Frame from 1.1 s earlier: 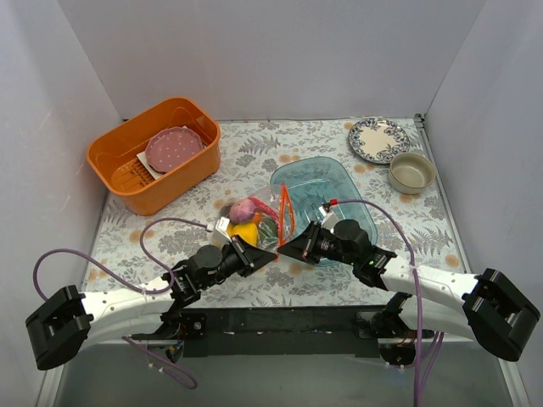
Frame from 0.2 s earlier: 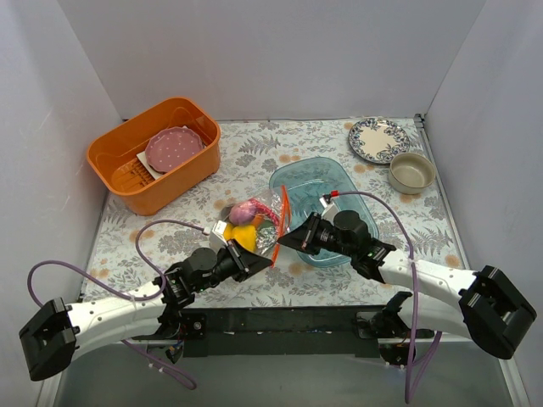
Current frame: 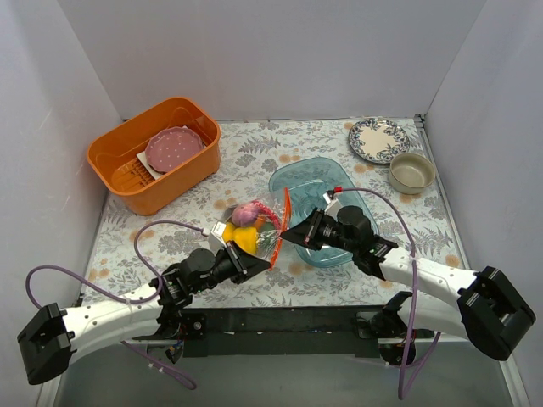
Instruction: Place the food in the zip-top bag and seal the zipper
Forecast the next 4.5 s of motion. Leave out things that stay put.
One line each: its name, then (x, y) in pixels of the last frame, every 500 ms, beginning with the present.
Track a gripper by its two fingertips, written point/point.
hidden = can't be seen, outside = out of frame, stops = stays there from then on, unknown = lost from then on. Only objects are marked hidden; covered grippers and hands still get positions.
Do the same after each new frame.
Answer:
robot's left gripper: (270, 265)/(270, 264) (267, 269)/(267, 268) (264, 271)/(265, 271) (262, 273)/(262, 272) (261, 273)/(262, 273) (261, 273)/(261, 273) (261, 276)/(261, 276) (253, 270)/(269, 257) (240, 213)/(269, 203) (201, 188)/(230, 179)
robot's right gripper: (282, 233)/(282, 233) (284, 225)/(284, 225) (287, 215)/(287, 215) (288, 204)/(288, 204) (292, 193)/(292, 193) (295, 190)/(295, 190) (306, 169)/(317, 175) (338, 176)/(356, 183) (358, 194)/(380, 201) (365, 202)/(386, 209)

